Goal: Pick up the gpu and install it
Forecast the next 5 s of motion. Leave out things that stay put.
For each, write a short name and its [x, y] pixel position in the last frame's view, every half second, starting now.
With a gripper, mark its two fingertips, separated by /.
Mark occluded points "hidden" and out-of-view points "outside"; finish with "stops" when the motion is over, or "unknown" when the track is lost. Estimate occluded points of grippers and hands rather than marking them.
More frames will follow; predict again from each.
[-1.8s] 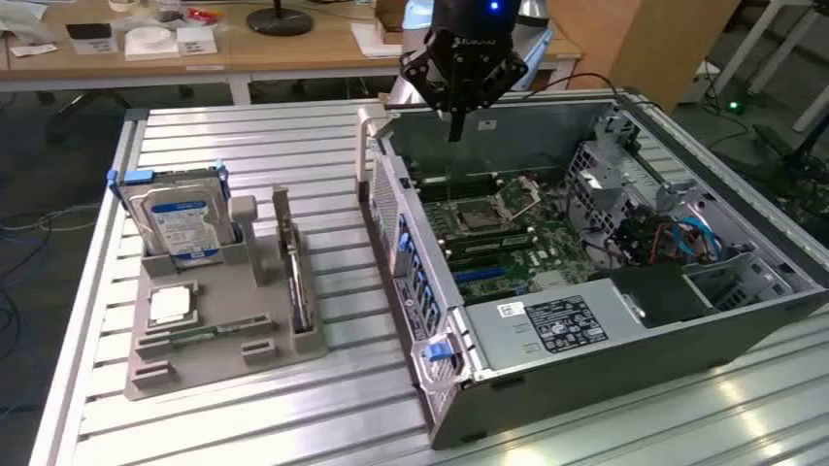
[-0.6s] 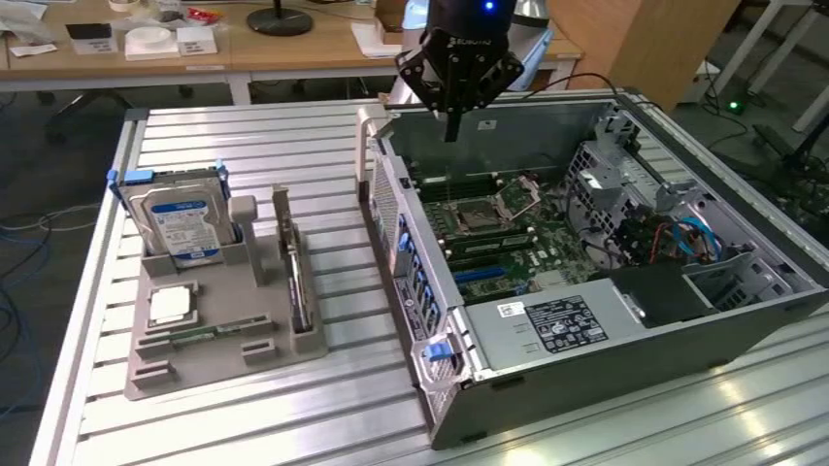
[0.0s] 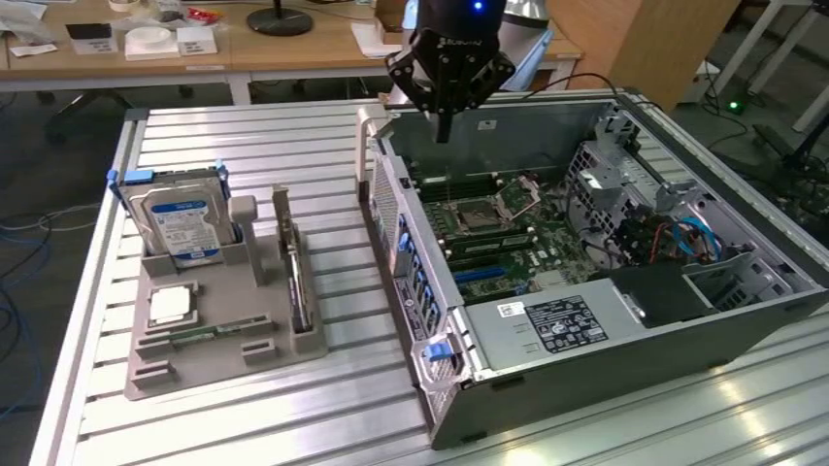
gripper: [438, 140]/[438, 140] [430, 141]/[430, 141] [423, 142]/[423, 142] [416, 143]/[416, 143] [412, 144]/[411, 144] [407, 145]/[406, 145] [402, 146]/[401, 146] [396, 147]/[395, 147] [390, 148]/[390, 148] [384, 149]/[384, 149] [378, 150]/[377, 150]

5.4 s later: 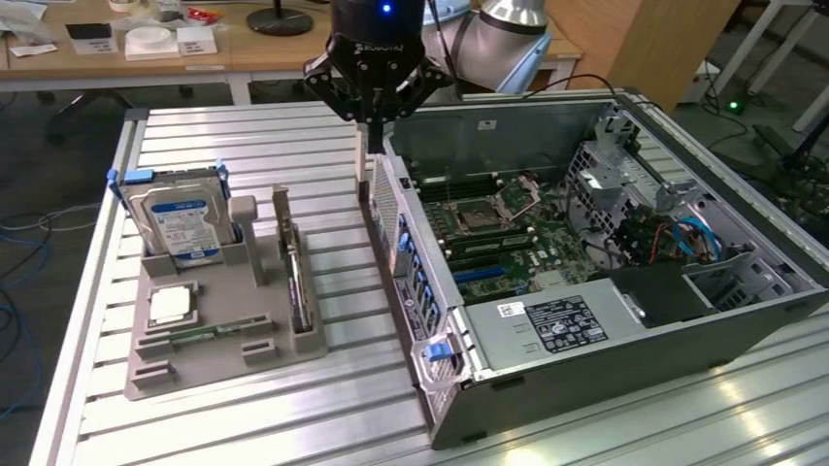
gripper: [373, 151]/[372, 151] [367, 152]/[366, 152] [361, 154]/[360, 154] [354, 155]/[354, 156] [347, 157]/[347, 157] [340, 160]/[339, 160] [333, 162]/[332, 162] [325, 164]/[325, 164] [318, 166]/[317, 166] [311, 169]/[311, 169] [304, 171]/[304, 171]

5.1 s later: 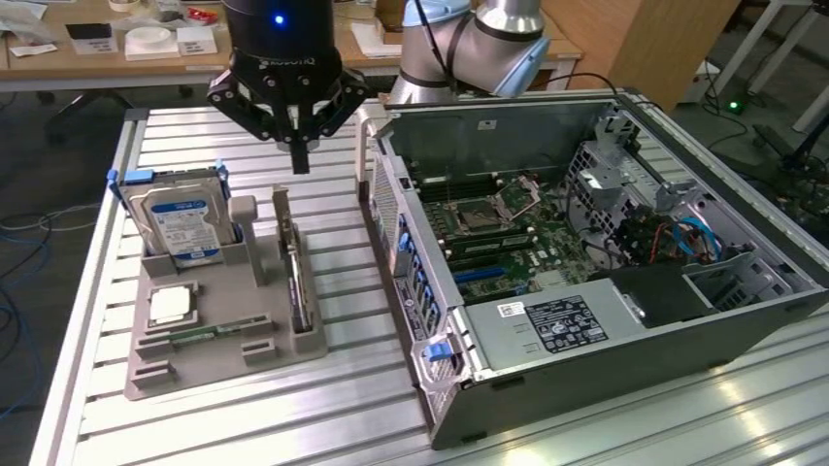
gripper: [303, 171]/[302, 171] [295, 174]/[294, 174] [287, 177]/[286, 177] [278, 180]/[277, 180] [269, 182]/[268, 182] [265, 183]/[264, 183] [265, 183]/[264, 183] [265, 183]/[264, 183] [269, 183]/[261, 183] [279, 182]/[250, 184] [288, 180]/[240, 184]

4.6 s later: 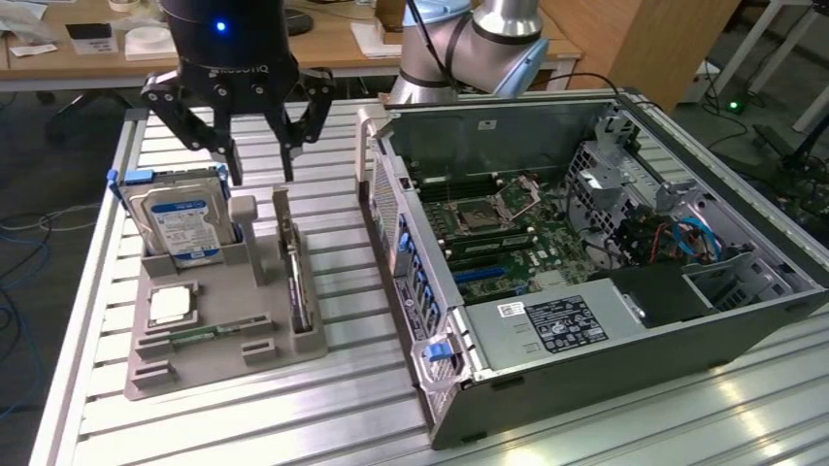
gripper: [282, 181]/[247, 183] [291, 180]/[237, 184] [292, 186]/[239, 191] [293, 191]/[240, 197] [294, 197]/[242, 204] [294, 202]/[243, 209] [295, 208]/[244, 215] [296, 214]/[246, 221] [296, 220]/[247, 227] [298, 225]/[249, 233] [299, 229]/[252, 236]

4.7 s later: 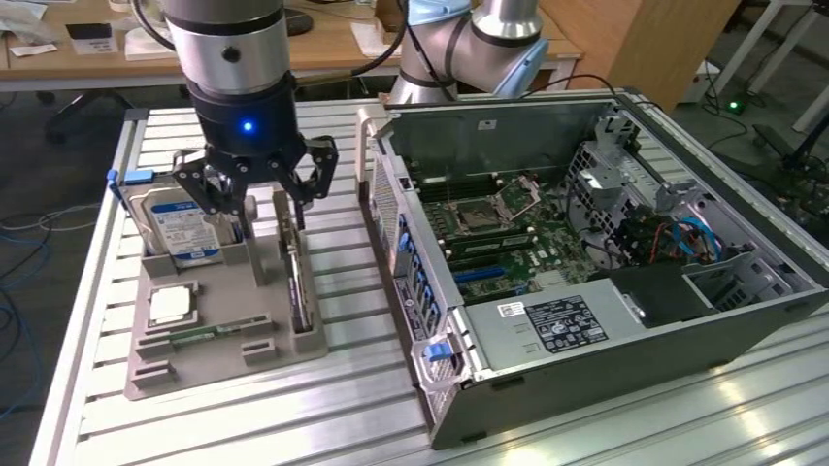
gripper: [298, 228]/[250, 235] [300, 230]/[252, 237] [301, 233]/[253, 240] [305, 234]/[251, 243] [305, 238]/[252, 246] [306, 243]/[254, 252] [308, 248]/[256, 257] [308, 252]/[257, 261] [309, 255]/[259, 263] [310, 259]/[261, 267] [311, 264]/[262, 272]

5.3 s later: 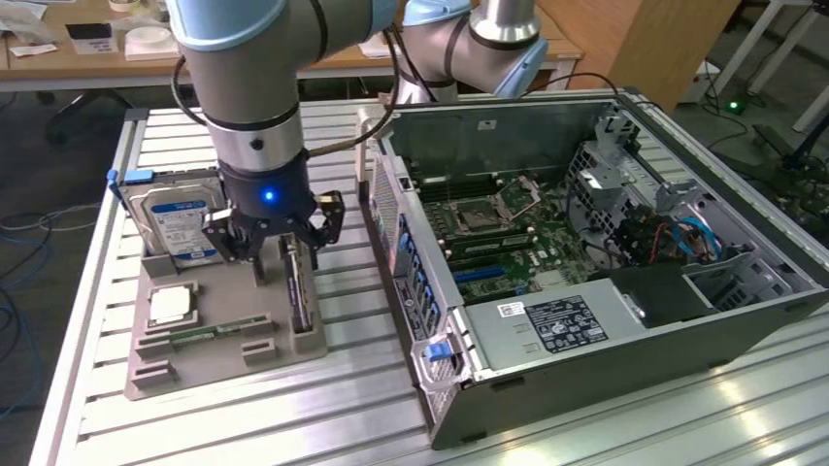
gripper: [312, 266]/[263, 275] [313, 272]/[265, 280] [314, 277]/[267, 285] [314, 279]/[267, 288] [315, 279]/[268, 288] [316, 282]/[269, 289] [316, 285]/[270, 291] [316, 287]/[270, 293] [316, 287]/[270, 294] [312, 289]/[276, 294] [309, 290]/[279, 295]

